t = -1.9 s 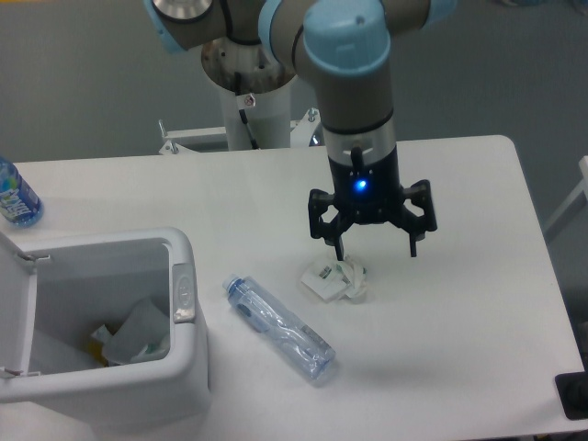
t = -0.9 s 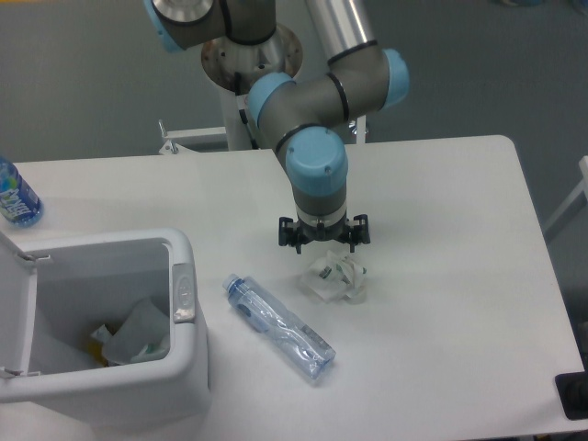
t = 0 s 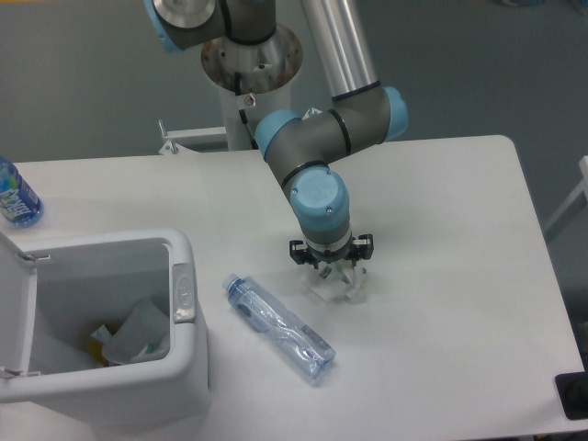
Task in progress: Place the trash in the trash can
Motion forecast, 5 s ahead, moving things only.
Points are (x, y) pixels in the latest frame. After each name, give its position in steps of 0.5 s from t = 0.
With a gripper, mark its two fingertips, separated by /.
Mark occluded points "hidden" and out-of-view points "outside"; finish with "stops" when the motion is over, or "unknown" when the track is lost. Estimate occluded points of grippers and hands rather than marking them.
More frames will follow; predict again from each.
crumpled white wrapper: (335, 278) (336, 279) (364, 271) (380, 285) (315, 272) (146, 270) (127, 324) (132, 338) stops
gripper: (355, 262)/(318, 264) (345, 266)/(345, 266) (376, 260)/(376, 260) (402, 276)/(402, 276) (360, 255)/(360, 255) (153, 263)/(153, 263) (148, 275)/(69, 260) (218, 271)/(143, 265) (343, 286)/(289, 303) (352, 318)/(307, 341) (339, 341)/(293, 363)

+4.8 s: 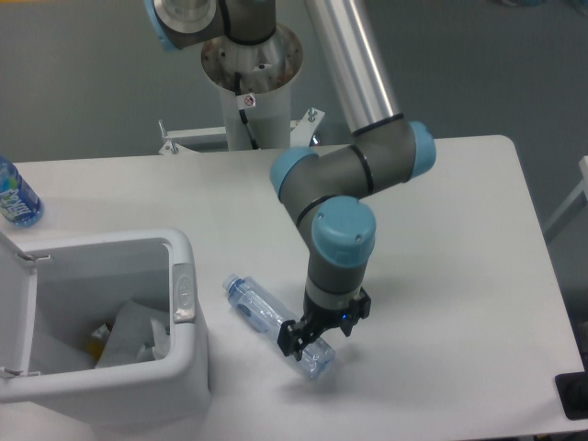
clear plastic bottle: (282, 330) (282, 330) (282, 330) (289, 321) (304, 312) (332, 303) (298, 306) (203, 323) (109, 341) (121, 341) (114, 349)
gripper: (344, 333)/(299, 355) (337, 346)/(292, 367) (337, 348)/(293, 369) (330, 352)/(299, 367) (332, 351)/(304, 364) (390, 341)/(354, 357) (375, 312)/(321, 320) (204, 323)/(142, 321) (134, 371)/(73, 366) (159, 371)/(59, 362) (344, 315)/(256, 326)

